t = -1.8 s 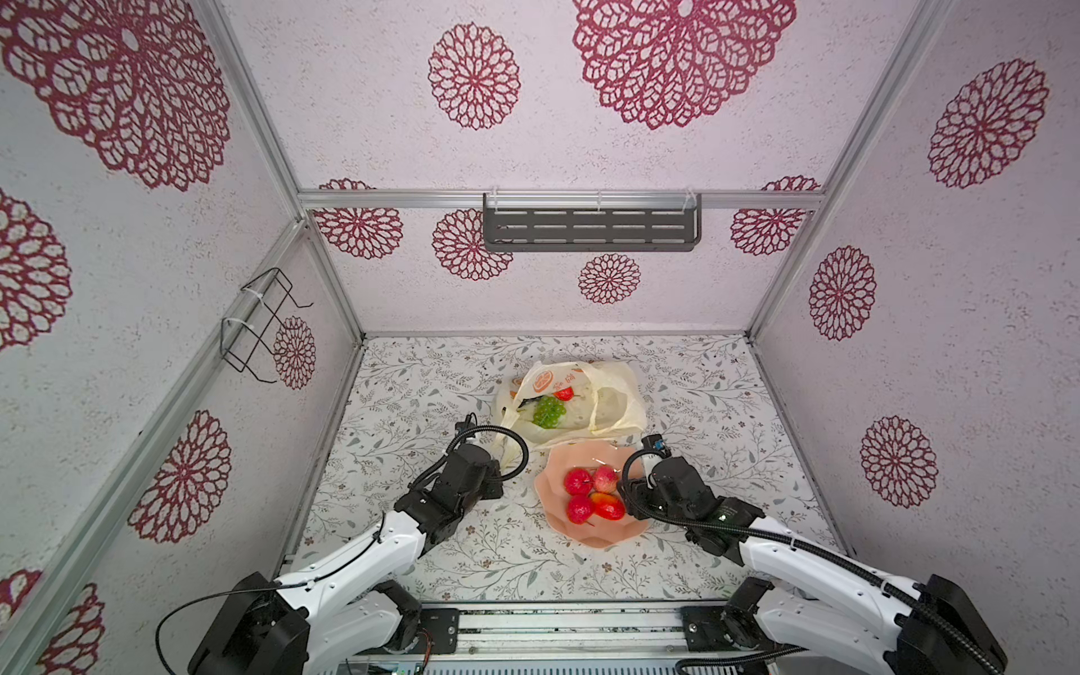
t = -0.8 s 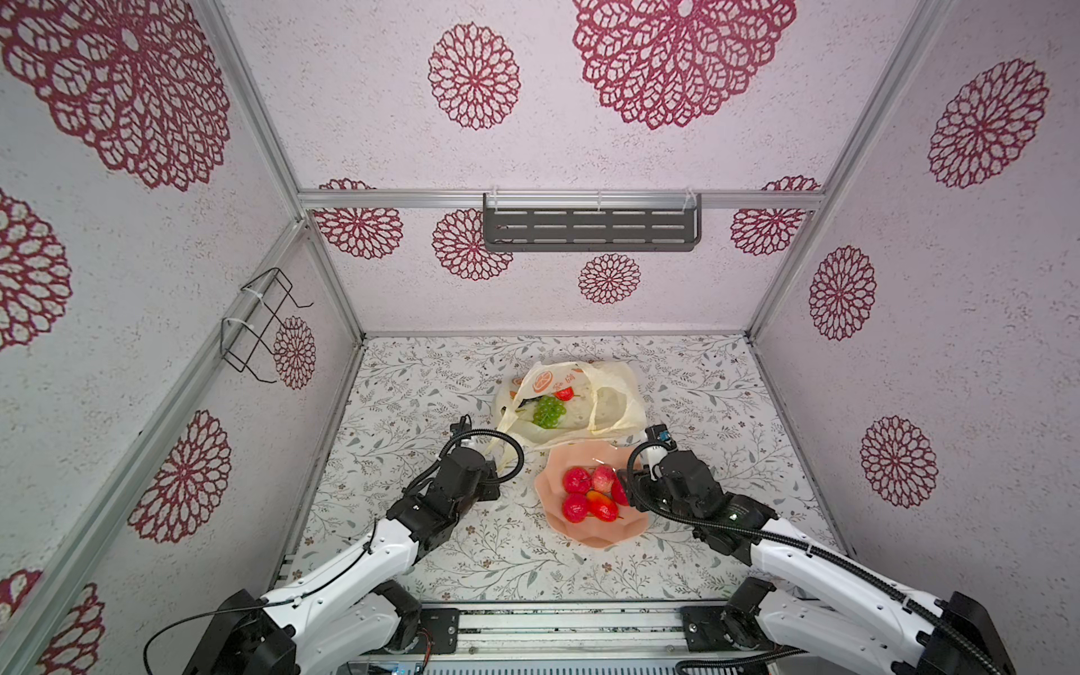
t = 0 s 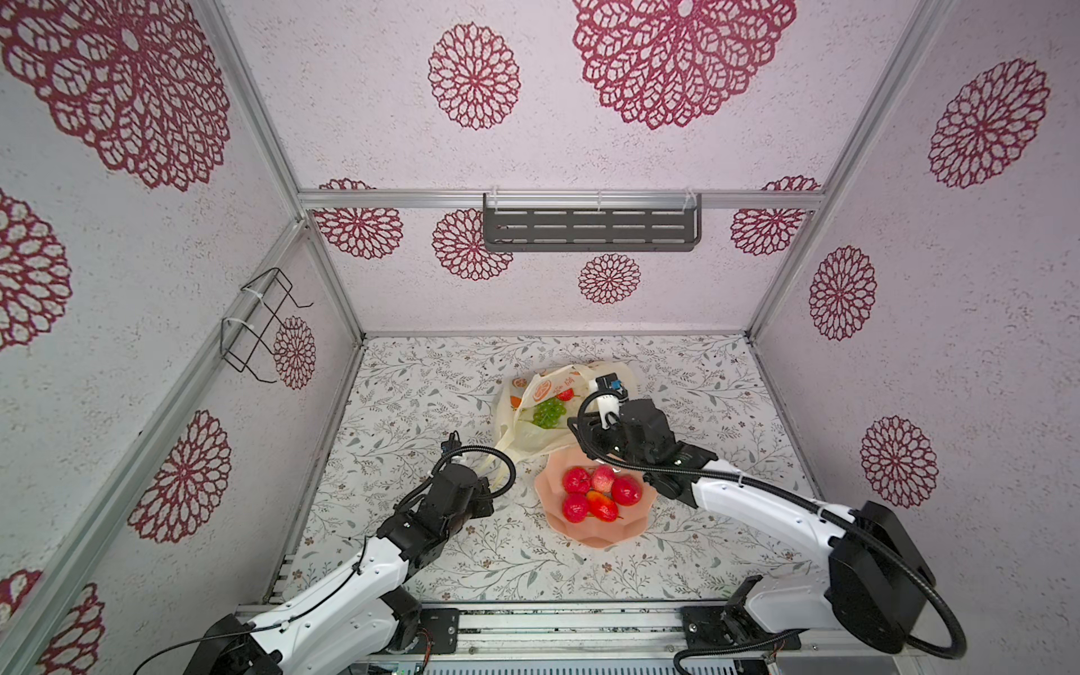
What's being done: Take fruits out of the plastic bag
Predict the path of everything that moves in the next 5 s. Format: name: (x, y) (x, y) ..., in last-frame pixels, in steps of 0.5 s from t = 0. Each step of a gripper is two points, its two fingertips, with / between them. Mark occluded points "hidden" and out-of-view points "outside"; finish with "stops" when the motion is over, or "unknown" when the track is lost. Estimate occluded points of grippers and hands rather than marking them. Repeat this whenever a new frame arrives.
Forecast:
robot's right gripper: (568, 423)/(583, 417) (536, 415)/(549, 409) (552, 405)/(565, 400) (555, 386)/(572, 383) (558, 413)/(569, 410) (542, 393)/(555, 391) (548, 352)/(567, 352) (548, 374)/(572, 373) (546, 385)/(570, 385) (552, 389)/(567, 390) (552, 406)/(573, 405)

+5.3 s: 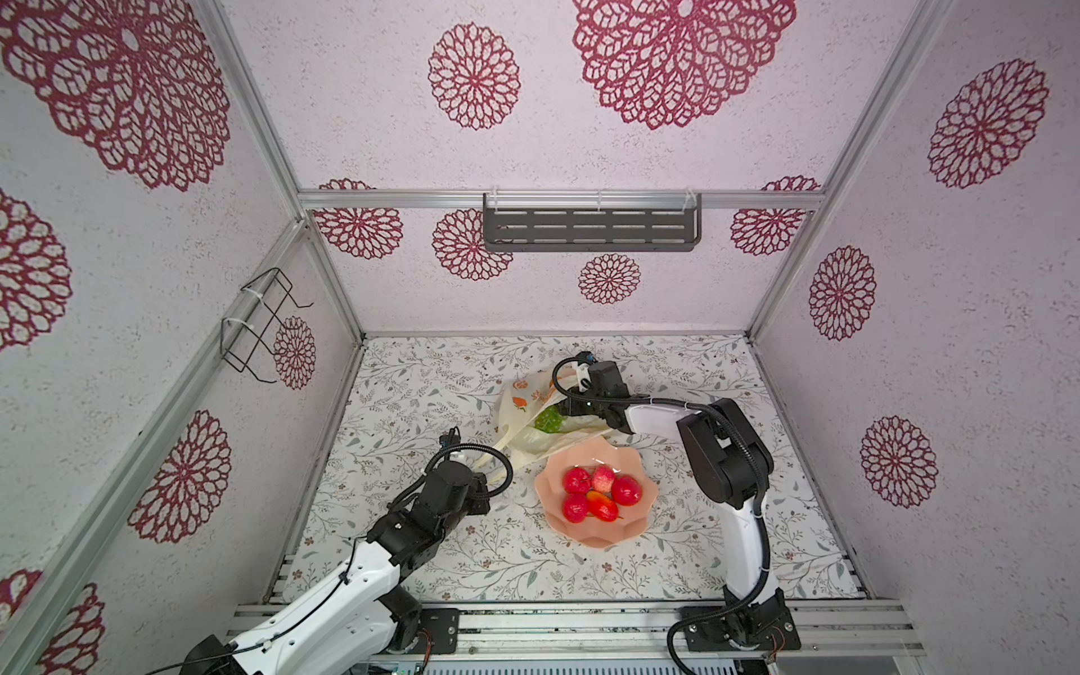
cream plastic bag: (550, 413) (550, 413) (552, 412) (559, 412) stops
red-orange mango: hidden hidden hidden (565, 397) (581, 429) (621, 481) (616, 501) (603, 510) (599, 519) stops
robot's right gripper: (553, 397)/(575, 396) (555, 398)/(573, 396) (560, 400)/(573, 398) (563, 403)/(575, 400) (566, 419)/(575, 414) (619, 491)/(631, 485) (614, 512)/(628, 507) (601, 521)/(615, 512) (596, 530)/(616, 516) (592, 515)/(611, 501) (558, 433)/(570, 425)

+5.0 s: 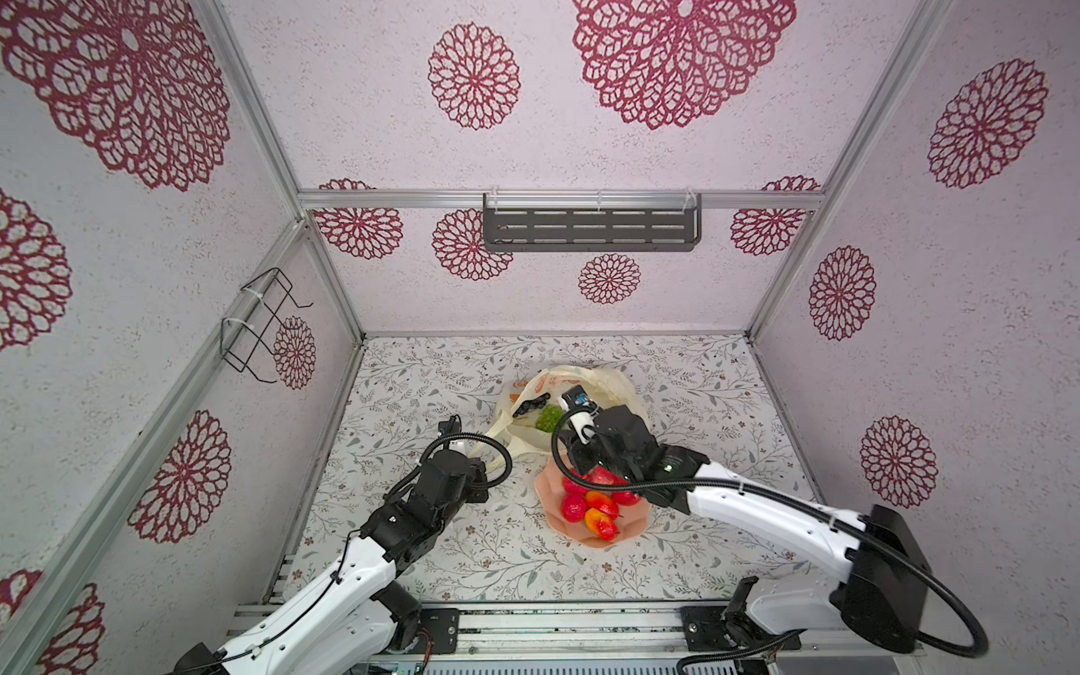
green grapes: (552, 418) hidden hidden hidden (547, 420) (542, 414) (537, 407) (536, 414) (539, 431) (538, 439) (533, 442)
robot's right gripper: (558, 433)/(570, 425) (538, 424)/(553, 416) (534, 418)/(559, 408) (539, 417)/(559, 410) (544, 412)/(550, 410) (542, 397)/(544, 396) (539, 383)/(542, 382) (535, 379)/(537, 378) (532, 379)/(534, 378) (531, 400)/(542, 392) (527, 434)/(546, 424)

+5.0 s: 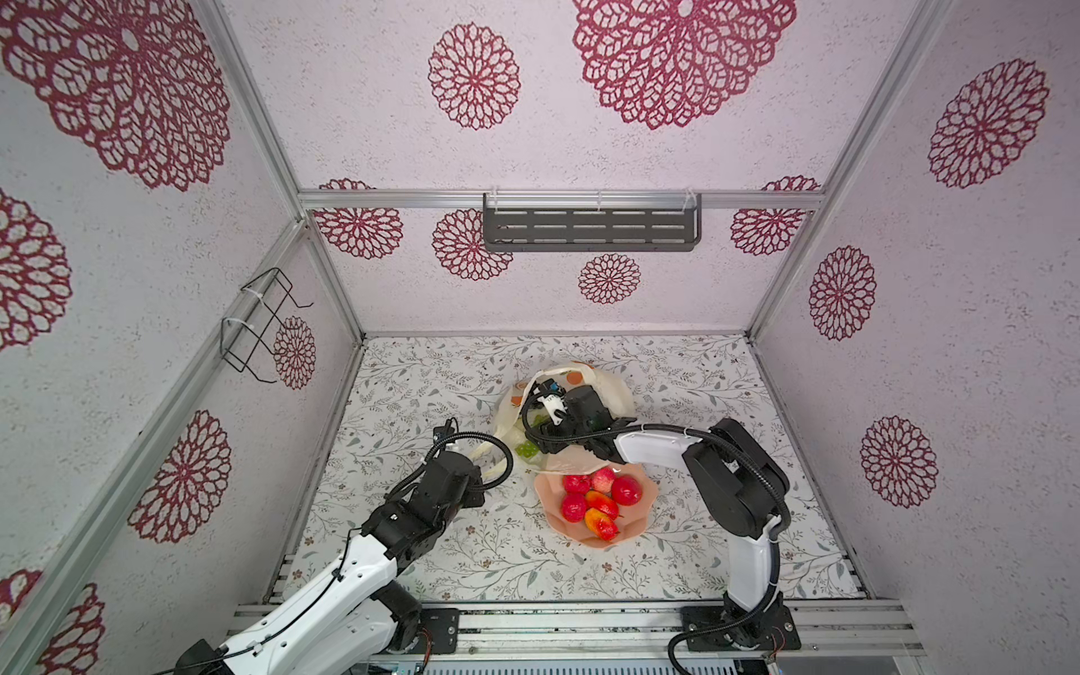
red apple: (626, 489) (626, 496) (626, 496) (626, 496) (626, 496) (626, 496) (626, 496) hidden (602, 483) stops
green grapes: (533, 442) (533, 444) (533, 442) (537, 415) (548, 420) (582, 467) (612, 496) (617, 502) stops
robot's left gripper: (470, 470)/(471, 470) (467, 467)/(468, 467) (466, 468)/(468, 467) (468, 465)/(470, 465) (470, 464)/(471, 464) (468, 461)/(469, 461) (469, 452)/(471, 452) (470, 451)/(471, 451) (466, 453)/(467, 453) (471, 454)/(472, 454) (471, 445)/(472, 445)
robot's right gripper: (527, 434)/(546, 424) (536, 430)/(542, 426) (535, 423)/(539, 421) (538, 395)/(543, 392) (550, 411)/(554, 407) (582, 458)/(586, 452) (617, 484)/(622, 481) (619, 490)/(627, 488) (614, 484)/(634, 479) (618, 481)/(638, 476) (574, 428)/(594, 422)

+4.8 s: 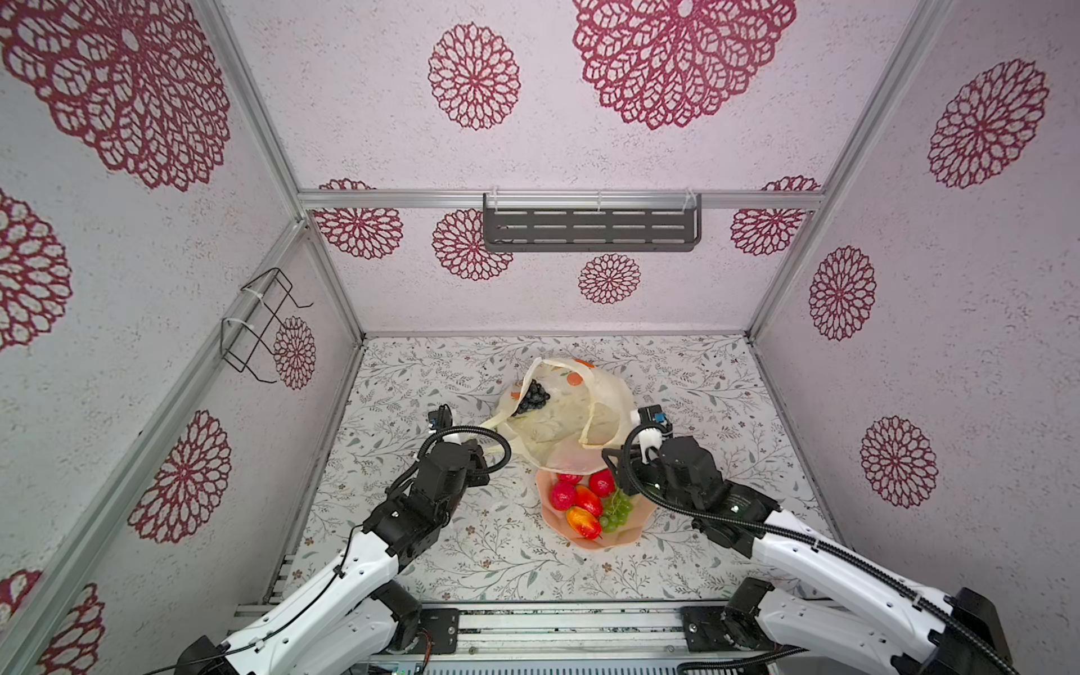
cream plastic bag: (564, 415) (562, 417) (561, 418) (559, 418) (557, 415) (555, 412) (555, 411) (554, 406) (553, 405) (552, 401) (546, 397)
robot's right gripper: (603, 454)/(621, 449) (533, 417)/(553, 412) (518, 417)/(538, 412) (518, 408)/(540, 404) (521, 403)/(542, 403) (530, 408)/(537, 408) (520, 400)/(537, 400) (512, 390)/(528, 391) (518, 392)/(523, 393) (517, 385)/(521, 384) (520, 378)/(524, 378)

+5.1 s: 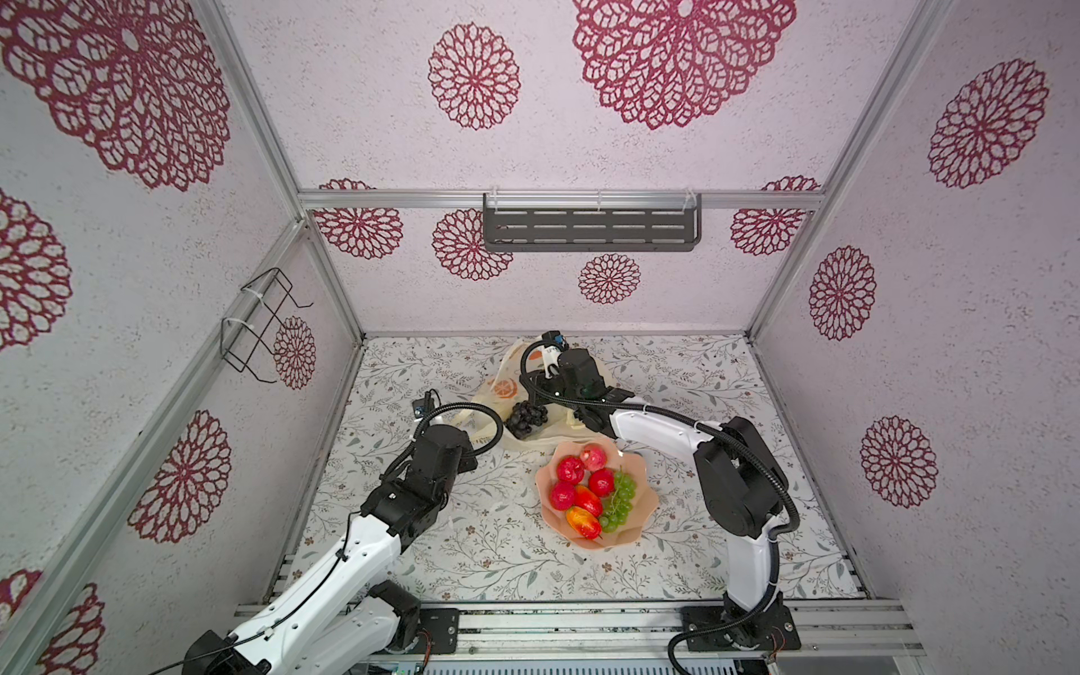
cream plastic bag: (545, 397) (546, 401) (545, 400) (546, 399) (547, 398) (546, 398) (544, 396) (546, 389) (553, 379) stops
dark purple grapes: (526, 417) (526, 423) (521, 426) (520, 427) (522, 428) (524, 420) (532, 412) (562, 418) (597, 449) (611, 492) (608, 501)
robot's left gripper: (454, 435)/(455, 434) (456, 435)/(457, 435) (453, 452)/(454, 451) (458, 453)/(459, 452) (458, 452)/(459, 452) (459, 451)/(460, 450) (460, 441)/(461, 440) (464, 436)/(466, 436) (469, 406)/(470, 405) (472, 401)/(479, 398) (462, 407)/(478, 399)
robot's right gripper: (521, 377)/(525, 377) (517, 380)/(533, 376) (517, 414)/(537, 409) (514, 419)/(533, 414) (520, 415)/(522, 415) (520, 397)/(522, 397) (528, 389)/(530, 389) (557, 385)/(559, 384) (604, 422)/(606, 421) (602, 468)/(608, 463) (590, 474)/(604, 465)

